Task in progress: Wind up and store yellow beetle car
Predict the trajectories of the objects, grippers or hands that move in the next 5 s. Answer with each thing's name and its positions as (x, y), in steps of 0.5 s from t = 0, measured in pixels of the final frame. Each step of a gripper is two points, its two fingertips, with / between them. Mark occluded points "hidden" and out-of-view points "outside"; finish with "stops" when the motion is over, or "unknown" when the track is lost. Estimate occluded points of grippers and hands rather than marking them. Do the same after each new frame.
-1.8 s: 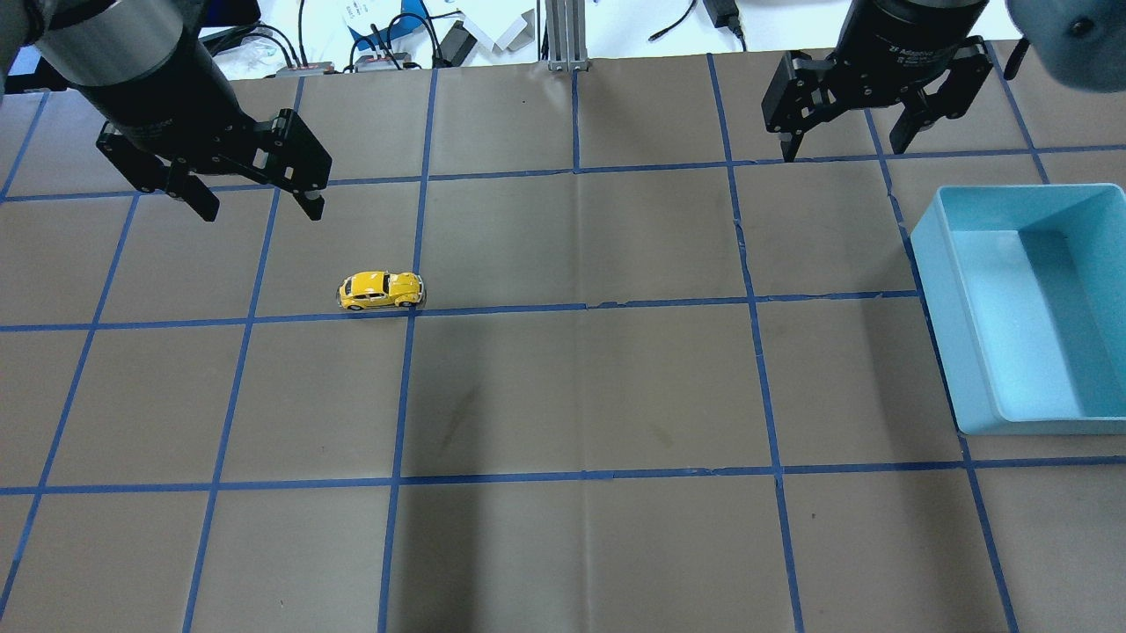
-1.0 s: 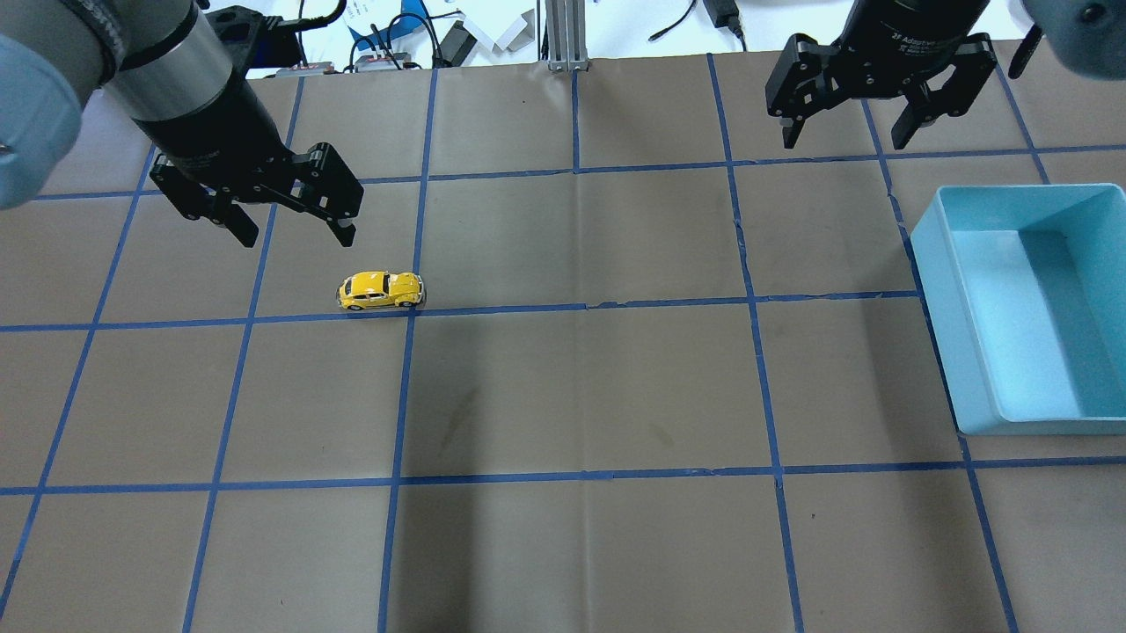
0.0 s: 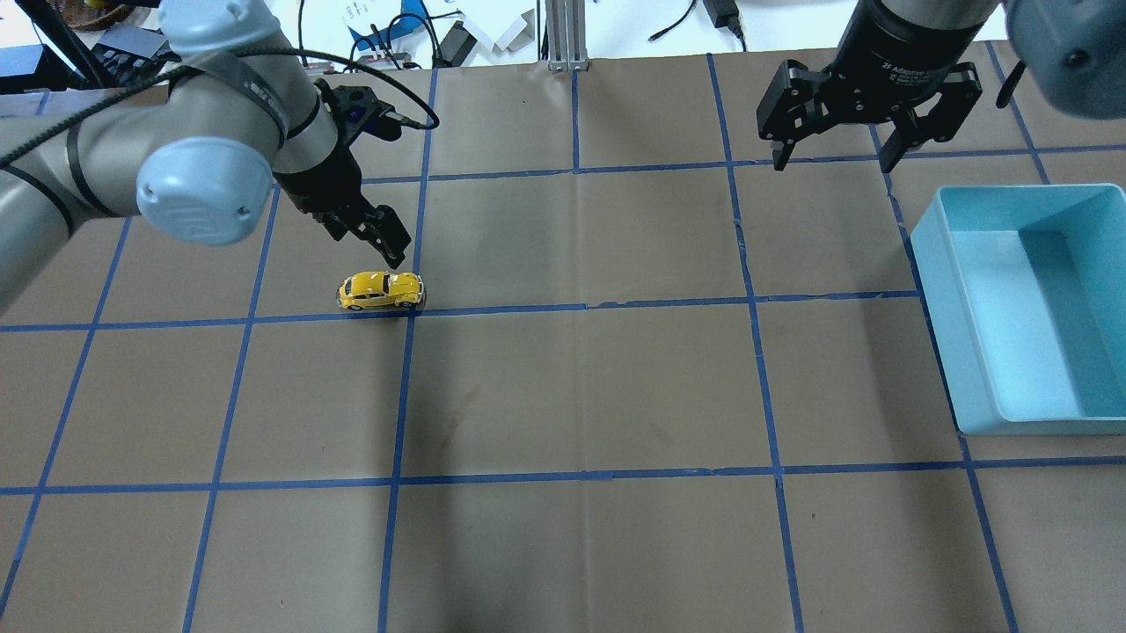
robot's left gripper: (348, 239)/(397, 267) (362, 258)/(387, 303) (363, 243)/(368, 293) (366, 242)/(364, 288) (372, 250)/(372, 289) (374, 258)/(374, 295) (379, 264)/(379, 293) (378, 263)/(378, 286) (389, 265)/(389, 287) (384, 265)/(384, 287) (376, 269)/(376, 291)

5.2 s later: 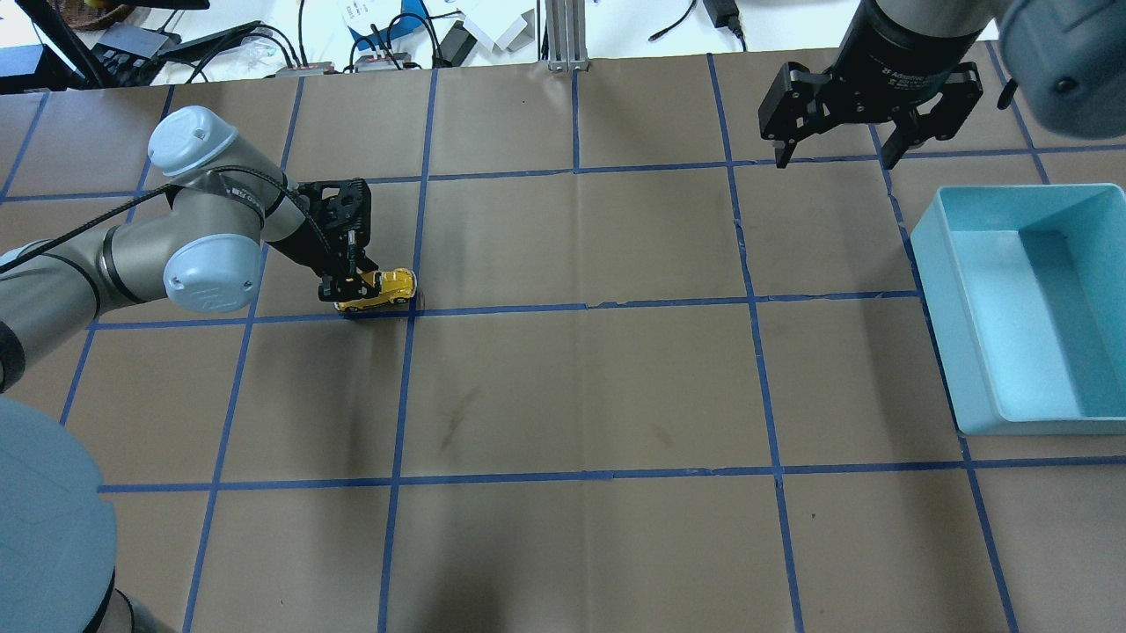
yellow beetle toy car: (375, 290) (359, 291) (343, 292) (333, 293) (317, 297) (302, 301) (286, 305) (290, 307) (346, 303) (447, 297) (602, 287)
robot's left gripper: (373, 271)/(372, 293) (357, 272)/(356, 294) (340, 274)/(338, 295) (328, 274)/(326, 296) (312, 278)/(310, 299) (294, 282)/(291, 304) (279, 286)/(275, 308) (269, 289)/(265, 313) (264, 272)/(258, 315) (250, 260)/(253, 302) (266, 213)/(287, 251)

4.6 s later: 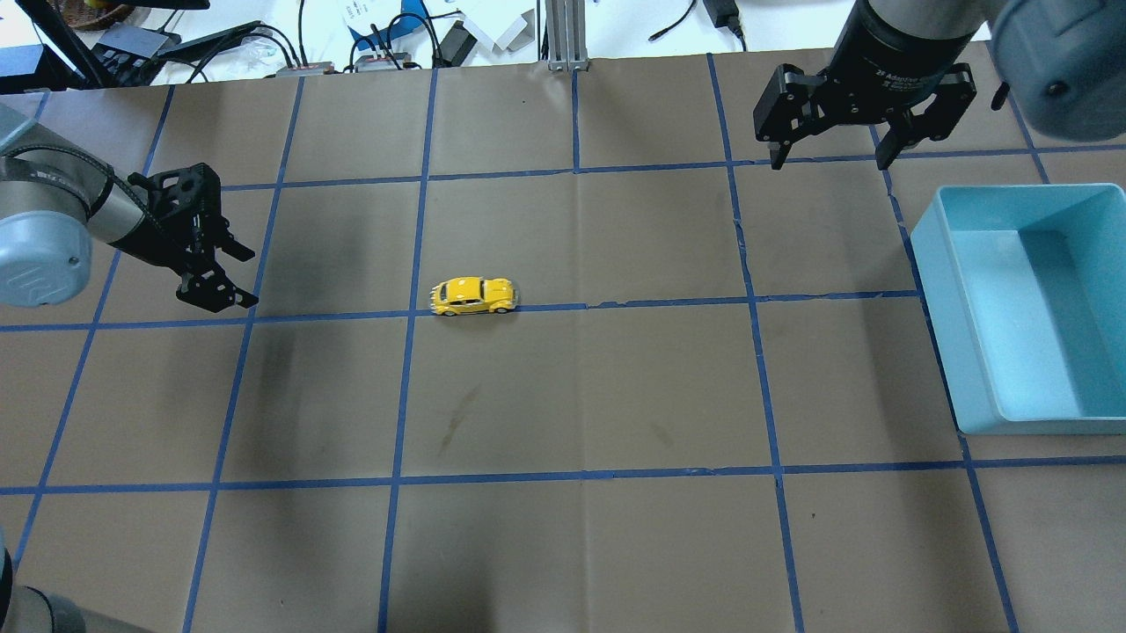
yellow beetle toy car: (473, 295) (646, 284) (828, 275) (873, 273) stops
robot's left gripper: (247, 252)/(254, 293) (275, 197)/(301, 235) (270, 157)/(322, 181) (246, 164)/(319, 170) (228, 173)/(303, 178) (222, 176)/(300, 180) (213, 182)/(302, 187) (213, 182)/(305, 187) (212, 176)/(303, 176) (207, 175)/(302, 162) (205, 178)/(301, 164)
robot's right gripper: (779, 159)/(876, 160) (779, 159)/(876, 160) (779, 163)/(876, 163) (780, 163)/(877, 164) (817, 166)/(911, 155) (894, 173)/(968, 139) (906, 205)/(957, 169) (896, 225)/(936, 186) (894, 240)/(918, 192) (897, 249)/(895, 197) (882, 282)/(873, 231)

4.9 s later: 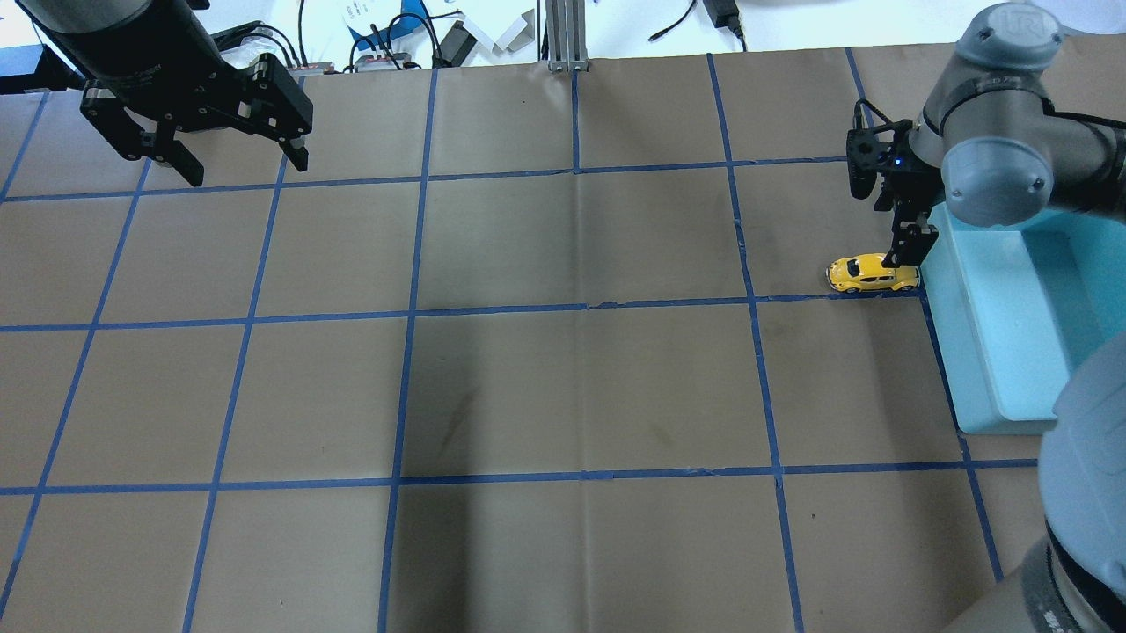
yellow beetle toy car: (873, 273) (873, 272) (871, 255) (914, 209) (991, 212) (1033, 293) (1041, 329) (1033, 343) stops
robot's right gripper: (884, 281)/(874, 230) (876, 290)/(867, 244) (869, 272)/(865, 245) (884, 195)/(887, 166) (999, 203)/(1020, 183) (1022, 281)/(1057, 279) (1028, 318)/(1064, 323) (1013, 321)/(1074, 330) (1033, 281)/(1108, 290) (983, 188)/(1073, 192) (805, 141)/(900, 146)

